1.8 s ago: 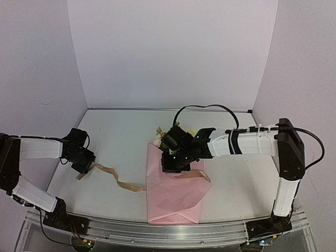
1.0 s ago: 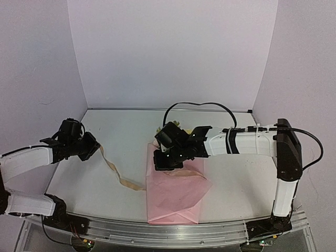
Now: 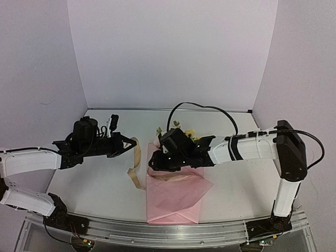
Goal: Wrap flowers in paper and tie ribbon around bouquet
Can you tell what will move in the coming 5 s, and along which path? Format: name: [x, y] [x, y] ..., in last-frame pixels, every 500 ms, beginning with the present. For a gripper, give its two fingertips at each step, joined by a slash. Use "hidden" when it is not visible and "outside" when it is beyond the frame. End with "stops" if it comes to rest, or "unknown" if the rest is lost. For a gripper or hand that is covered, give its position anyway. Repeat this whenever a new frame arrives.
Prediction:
tan ribbon: [147, 177] [154, 177] [161, 176] stops
left gripper: [136, 142]/[136, 144] [154, 150]/[154, 153] [172, 159]/[171, 161] [177, 159]/[175, 161] [176, 156]/[175, 159] [179, 157]/[178, 159] [179, 156]/[178, 159] [162, 151]/[161, 154] [161, 158]/[160, 161] [158, 159]/[156, 161] [153, 154]/[151, 157]
right gripper: [149, 164]/[151, 166] [166, 164]/[167, 168] [182, 165]/[183, 169] [185, 169]/[187, 175] [180, 174]/[183, 181] [182, 176]/[184, 182] [185, 176]/[186, 181] [181, 174]/[182, 178] [173, 173]/[174, 177] [164, 175]/[168, 181] [153, 175]/[159, 182]

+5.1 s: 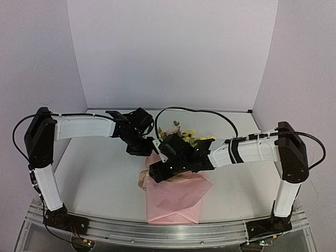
left gripper: [152, 153]/[150, 155] [149, 151]/[148, 154] [149, 146]/[148, 149] [151, 151]/[150, 154] [155, 161]/[154, 164] [155, 174]/[154, 177] [156, 172]/[155, 174] [155, 166]/[153, 168] [152, 160]/[150, 162] [151, 158]/[150, 160] [158, 171]/[157, 174]
right gripper: [150, 174]/[157, 182] [156, 178]/[163, 186] [152, 173]/[159, 182] [154, 169]/[161, 178] [159, 167]/[165, 176] [157, 165]/[162, 170] [157, 166]/[161, 170] [158, 167]/[161, 171] stops

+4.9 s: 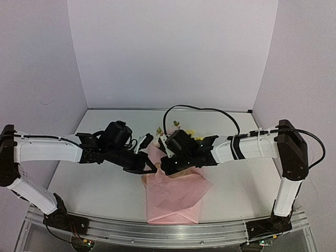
left gripper: [158, 169]/[156, 172] [162, 179]/[160, 182] [160, 180]/[159, 182] [165, 174]/[164, 176] [171, 167]/[170, 170] [168, 164]/[166, 167] [164, 161]/[159, 165] [155, 157]/[147, 162] [152, 166]/[148, 170] [151, 172]/[149, 175] [150, 173]/[149, 176]
right gripper: [161, 167]/[163, 171] [158, 167]/[161, 171] [156, 161]/[159, 164] [172, 165]/[174, 168] [168, 169]/[170, 172] [160, 173]/[163, 176] [159, 172]/[161, 176] [163, 171]/[165, 175] [165, 169]/[167, 172] stops

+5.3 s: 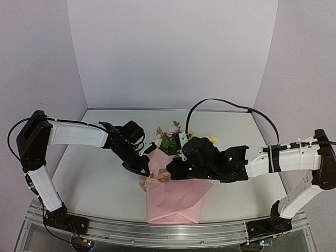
tan ribbon: [163, 176] [162, 176] [161, 175] [161, 175] [161, 177] [161, 180] [161, 182] stops
left gripper: [150, 174]/[149, 176] [153, 171]/[152, 174] [157, 168]/[155, 171] [156, 168]/[155, 170] [157, 173]/[156, 176] [159, 177]/[157, 179] [158, 178]/[157, 181] [158, 181]/[156, 183] [159, 175]/[154, 178] [154, 173]/[149, 175] [154, 177]/[150, 179]
right gripper: [166, 167]/[169, 171] [162, 170]/[163, 174] [157, 174]/[158, 178] [154, 170]/[155, 173] [157, 170]/[158, 174] [159, 171]/[160, 176] [158, 174]/[159, 178] [158, 177]/[159, 181] [158, 181]/[159, 184] [158, 186]/[159, 190] [158, 188]/[159, 191]

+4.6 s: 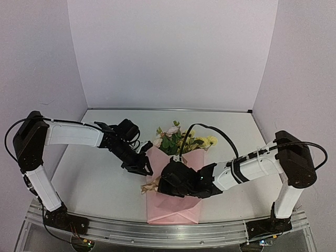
tan ribbon: [159, 183] [159, 184] [159, 183] [158, 181] [157, 179] [158, 178] [160, 177] [160, 178] [165, 178] [170, 179] [166, 179]
left gripper: [153, 173]/[147, 175] [155, 178]/[151, 181] [154, 177]/[152, 180] [152, 172]/[150, 174] [150, 167]/[148, 169] [149, 165]/[147, 167] [149, 165]/[147, 167] [148, 165]/[146, 168] [137, 167]/[136, 169] [127, 168]/[125, 170] [114, 169]/[112, 171]
right gripper: [158, 188]/[159, 191] [158, 188]/[159, 191] [158, 187]/[160, 191] [159, 186]/[160, 191] [159, 185]/[161, 191] [161, 176]/[163, 183] [177, 167]/[179, 172] [178, 174]/[182, 176] [198, 177]/[202, 179] [218, 179]/[221, 182] [230, 181]/[232, 184]

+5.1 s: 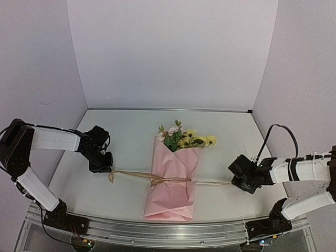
tan ribbon: [165, 179] [165, 178] [172, 182] [172, 182] [173, 182] [174, 182] [175, 182] [175, 182] [175, 182] [174, 181] [168, 177]
left gripper: [112, 169]/[110, 172] [114, 167]/[112, 169] [119, 165]/[113, 169] [124, 164]/[117, 172] [143, 173]/[139, 185] [148, 175]/[145, 186] [149, 177]/[146, 181] [148, 178]/[146, 181] [148, 177]/[146, 180] [145, 175]/[144, 177] [115, 169]/[113, 172]
right gripper: [232, 182]/[234, 184] [228, 174]/[231, 177] [225, 174]/[240, 184] [215, 175]/[232, 193] [211, 176]/[226, 200] [210, 174]/[222, 200] [206, 177]/[217, 202] [202, 179]/[212, 202] [202, 184]/[208, 198] [202, 185]/[204, 189] [223, 181]/[224, 185]

